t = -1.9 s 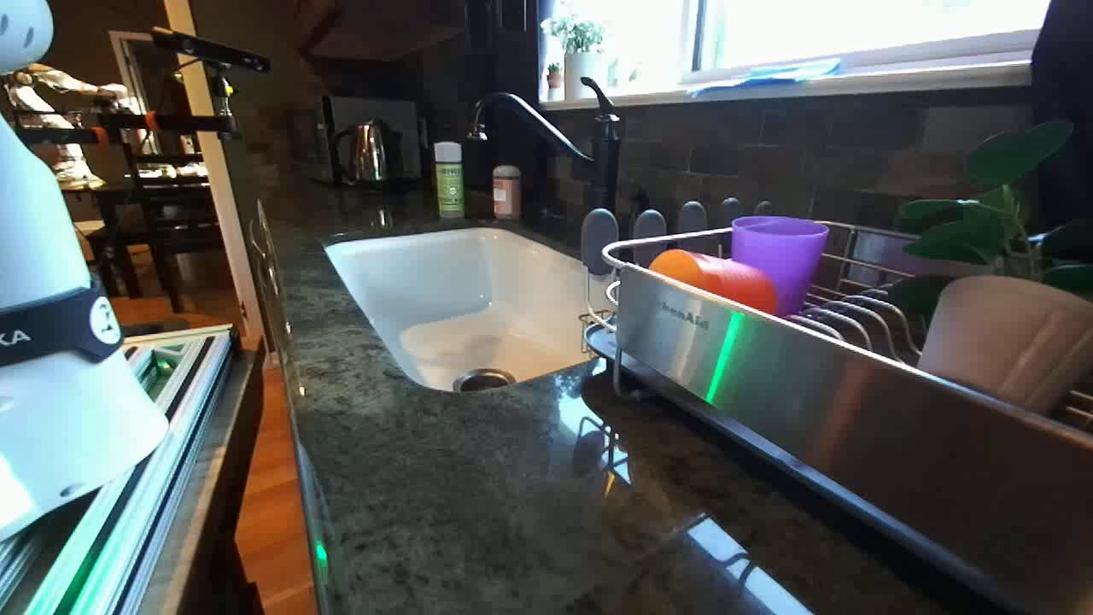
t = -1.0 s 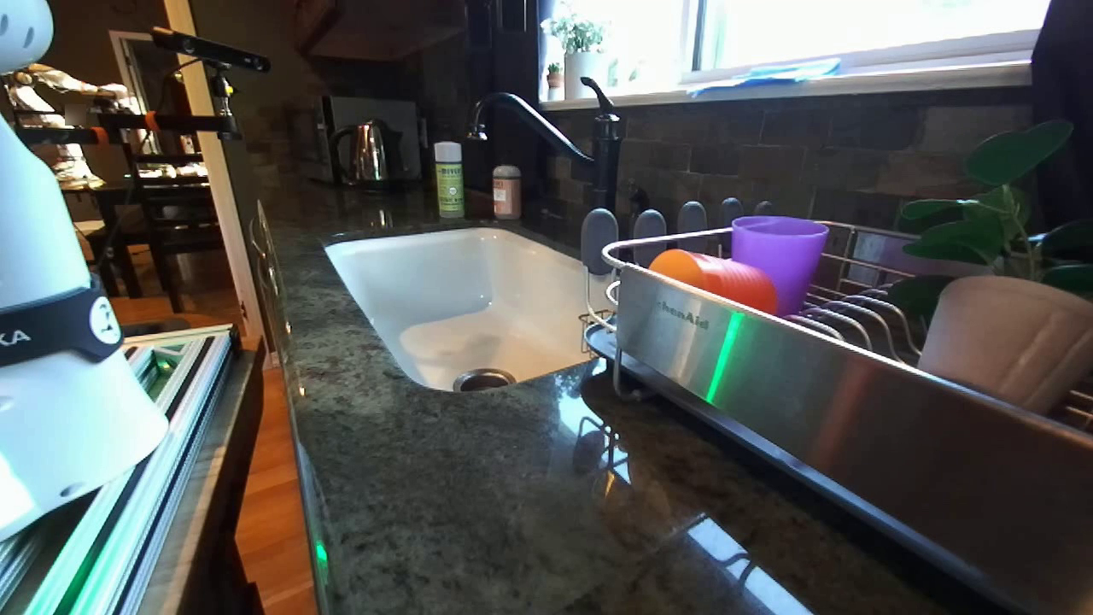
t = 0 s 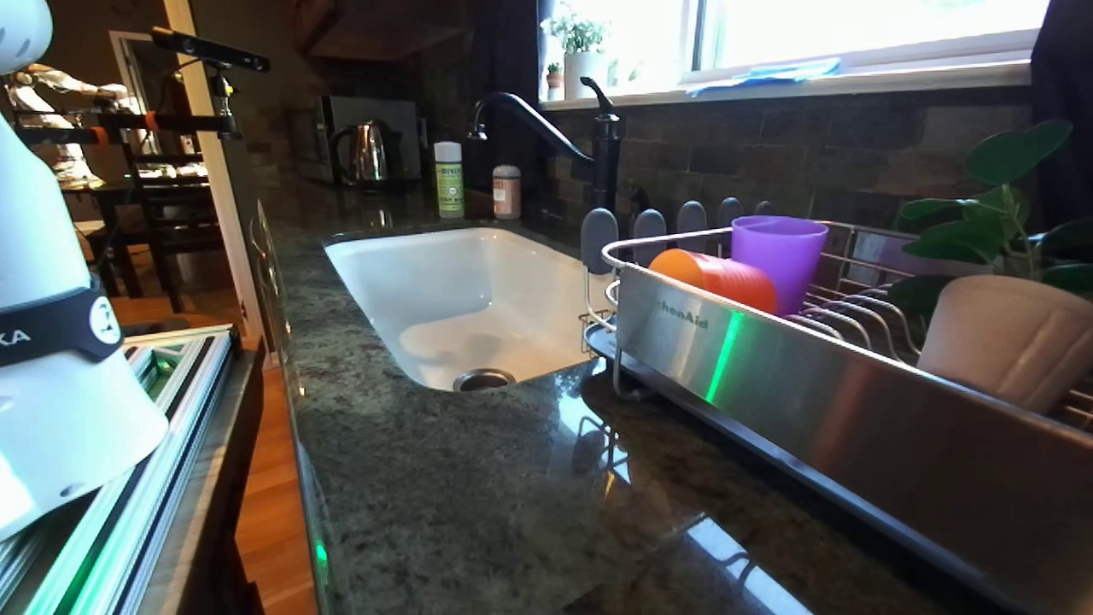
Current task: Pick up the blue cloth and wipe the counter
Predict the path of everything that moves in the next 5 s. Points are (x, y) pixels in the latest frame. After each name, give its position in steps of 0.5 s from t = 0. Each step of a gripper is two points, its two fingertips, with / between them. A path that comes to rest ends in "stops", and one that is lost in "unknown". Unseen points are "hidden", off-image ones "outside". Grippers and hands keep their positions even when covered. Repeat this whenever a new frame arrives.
blue cloth: (767, 73) (767, 73) (767, 73) (767, 73) (767, 73) (767, 73) (769, 73) (771, 72) (775, 70) (771, 65) (727, 57)
gripper: outside outside outside outside/(713, 12) (811, 13)/(747, 28) (811, 24)/(749, 36) (795, 56)/(735, 66) (793, 77)/(736, 84) (783, 78)/(760, 81) (773, 75)/(770, 75) (709, 59)/(705, 59)

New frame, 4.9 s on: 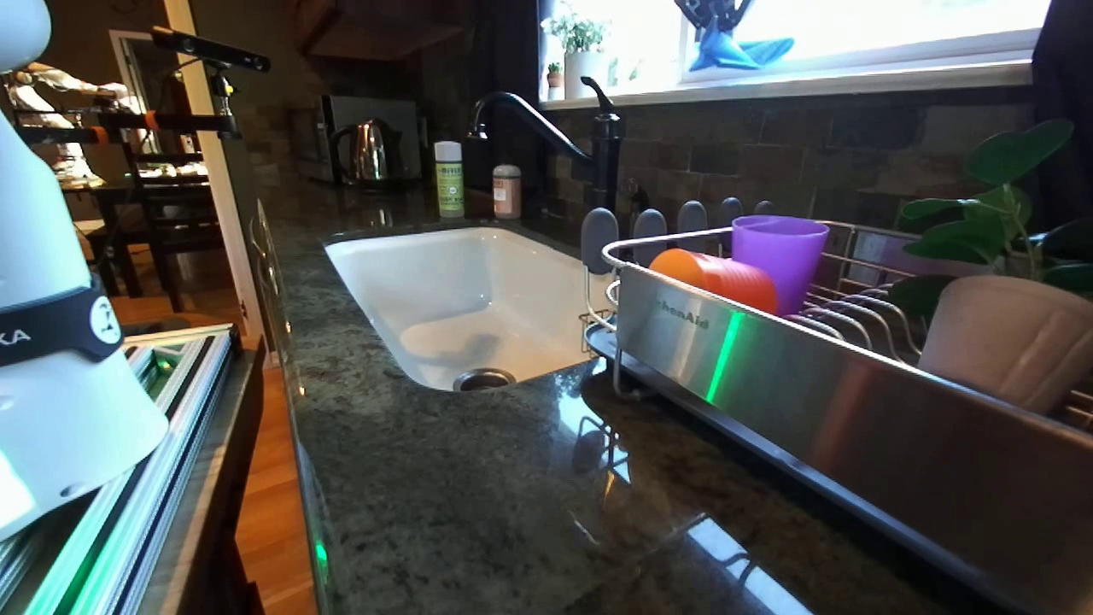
blue cloth: (736, 53) (667, 84) (643, 127) (643, 177) (652, 211) (670, 232) (681, 244) hidden hidden hidden hidden
gripper: (726, 57)/(722, 58) (642, 85)/(639, 85) (638, 102)/(635, 102) (630, 174)/(627, 174) (648, 224)/(645, 223) (668, 241)/(665, 240) (688, 240)/(685, 239) (688, 269)/(686, 268) (719, 275)/(717, 275) (678, 258)/(676, 258) (693, 267)/(690, 266)

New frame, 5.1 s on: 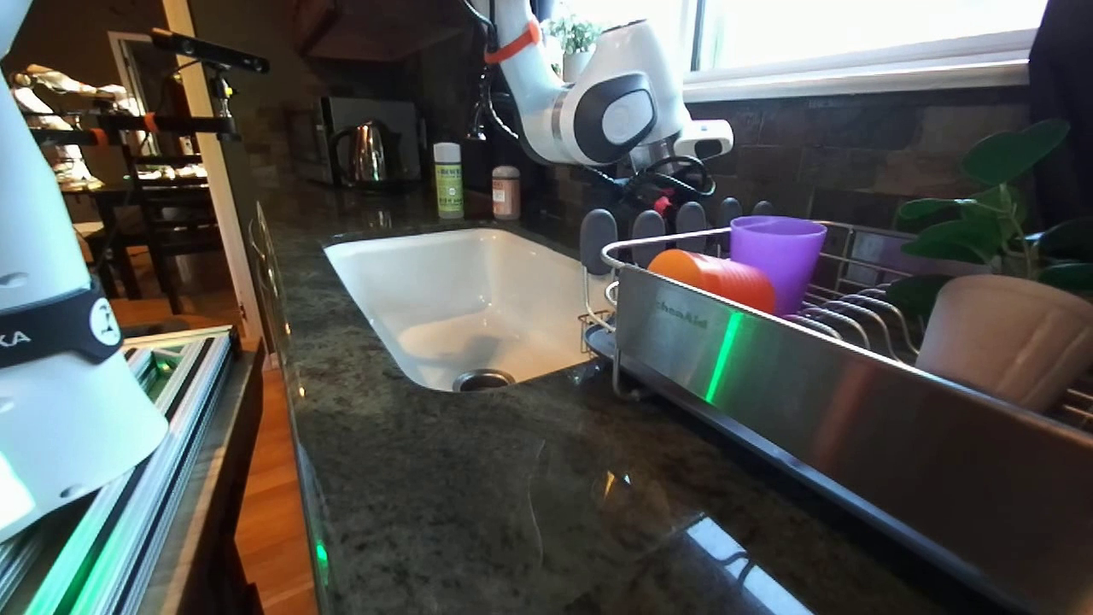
blue cloth: hidden (634, 260) (608, 254) (581, 248) (576, 245) (573, 242) (546, 231) (531, 235) (533, 241) (550, 247) (571, 259)
gripper: (696, 271)/(693, 270) (644, 251)/(642, 250) (611, 241)/(609, 240) (583, 242)/(581, 241) (588, 254)/(586, 253) (596, 246)/(594, 244) (540, 225)/(538, 223) (533, 227)/(531, 226) (529, 237)/(527, 236) (542, 242)/(540, 241) (572, 258)/(570, 258)

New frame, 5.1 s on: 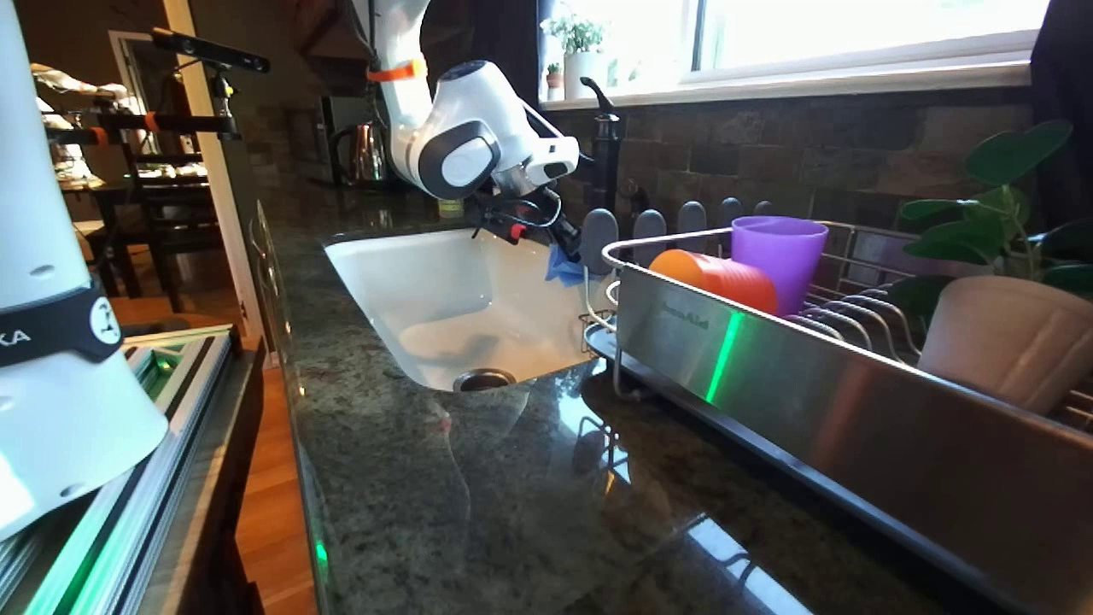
blue cloth: (574, 261) (575, 252) (571, 245) (595, 199) (639, 125) (682, 52) (704, 24) (723, 17) (770, 35) (783, 47) (774, 56)
gripper: (574, 259)/(573, 259) (581, 249)/(579, 248) (573, 238)/(571, 237) (557, 192)/(554, 191) (602, 153)/(599, 153) (688, 29)/(685, 30) (688, 22)/(685, 23) (714, 10)/(710, 11) (753, 33)/(750, 34) (769, 45)/(766, 46) (767, 47)/(754, 49)

